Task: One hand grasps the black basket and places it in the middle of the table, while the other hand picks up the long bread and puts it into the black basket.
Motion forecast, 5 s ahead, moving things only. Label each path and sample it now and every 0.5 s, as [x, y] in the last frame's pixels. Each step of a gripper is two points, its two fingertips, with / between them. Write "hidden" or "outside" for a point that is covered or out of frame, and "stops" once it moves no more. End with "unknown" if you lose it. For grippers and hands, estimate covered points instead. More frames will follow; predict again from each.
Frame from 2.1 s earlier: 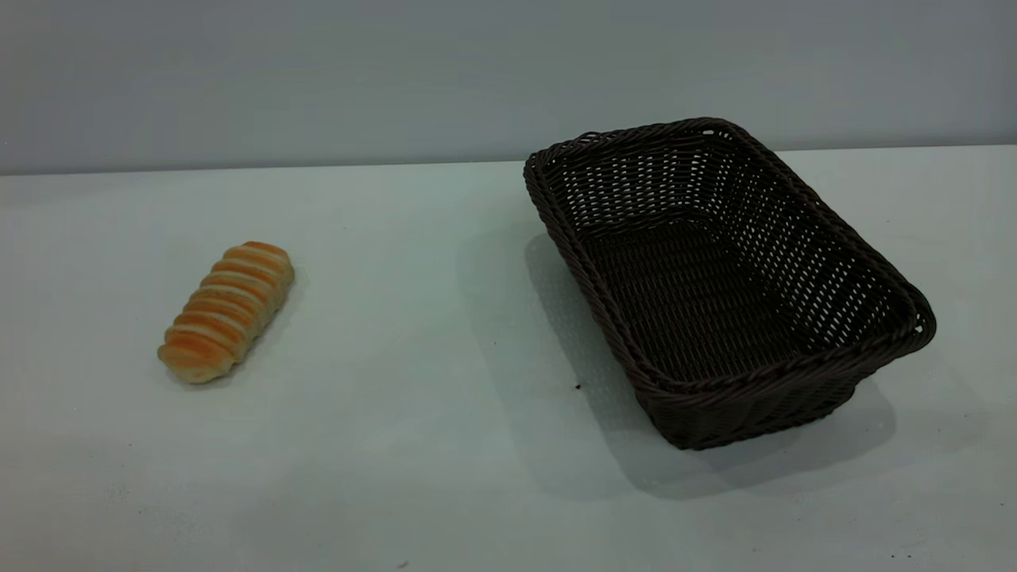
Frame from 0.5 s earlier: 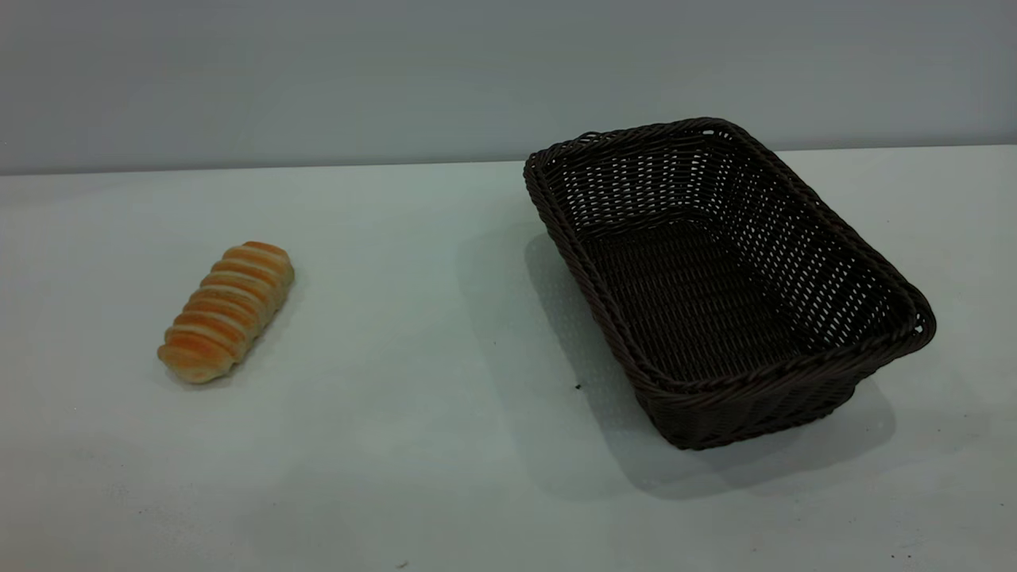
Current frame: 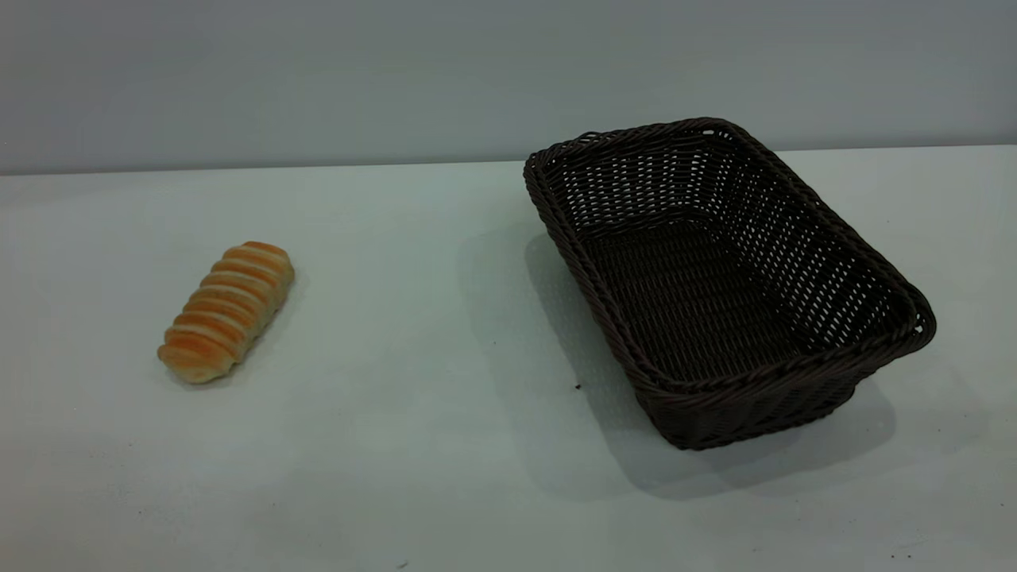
black wicker basket: [723, 283] [723, 283] [723, 283] [723, 283] [723, 283] [723, 283] [713, 280] [682, 279] [625, 289] [572, 292] [529, 306]
robot's right gripper: outside outside outside outside [944, 277]/[1015, 313] [872, 323]/[929, 372] [827, 334]/[878, 380] [819, 365]/[833, 380] [808, 307]/[824, 316] [714, 238]/[730, 241] [659, 268]/[690, 271]

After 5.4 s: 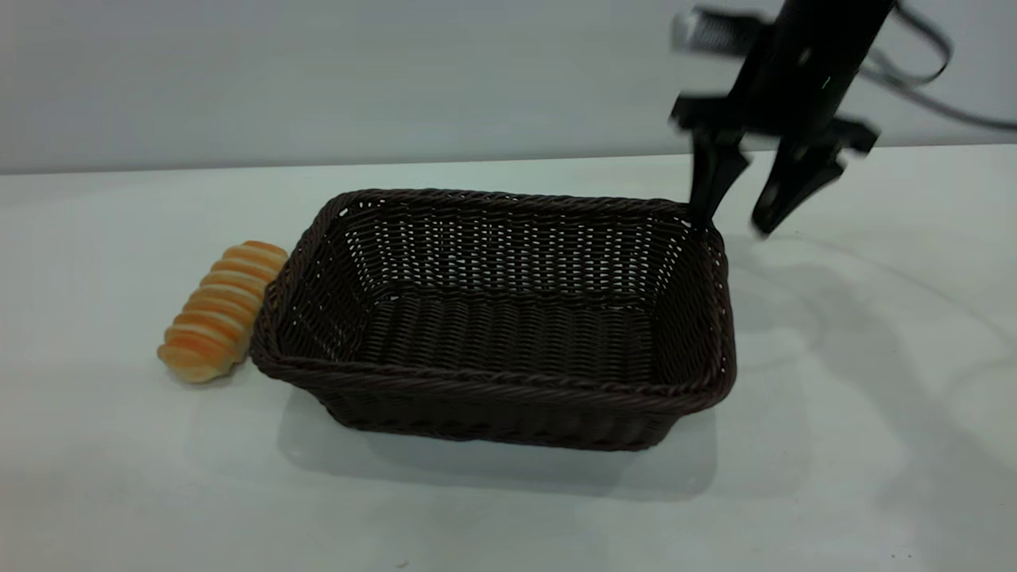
long striped bread: [227, 311] [227, 311] [227, 311] [227, 311] [227, 311] [227, 312] [229, 314] [229, 313] [223, 279] [288, 91] [495, 175]
robot's left gripper: outside outside outside outside [52, 270]/[100, 290] [129, 307]/[167, 330] [165, 324]/[203, 343] [192, 352]/[215, 362] [173, 306]/[180, 308] [275, 108]/[280, 108] [448, 191]/[452, 191]
robot's right gripper: [695, 224]/[752, 230] [798, 92]/[863, 90] outside outside outside outside outside outside stops

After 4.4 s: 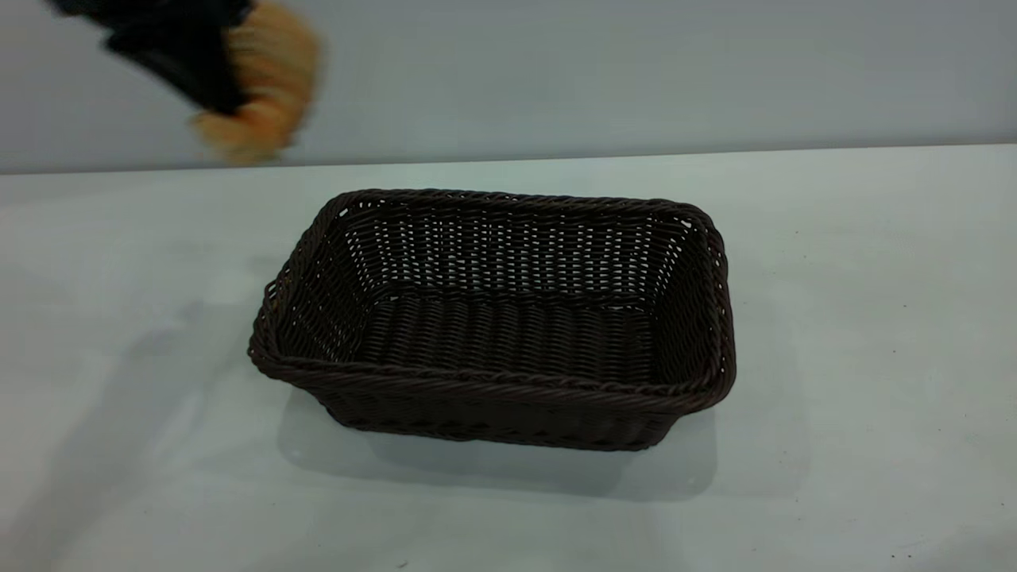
long striped bread: [259, 83] [493, 155] [508, 310] [507, 317] stops
robot's left gripper: [230, 107]/[236, 108] [442, 177]/[447, 177] [444, 217]/[468, 218] [221, 67]/[273, 75] outside outside outside outside outside outside outside

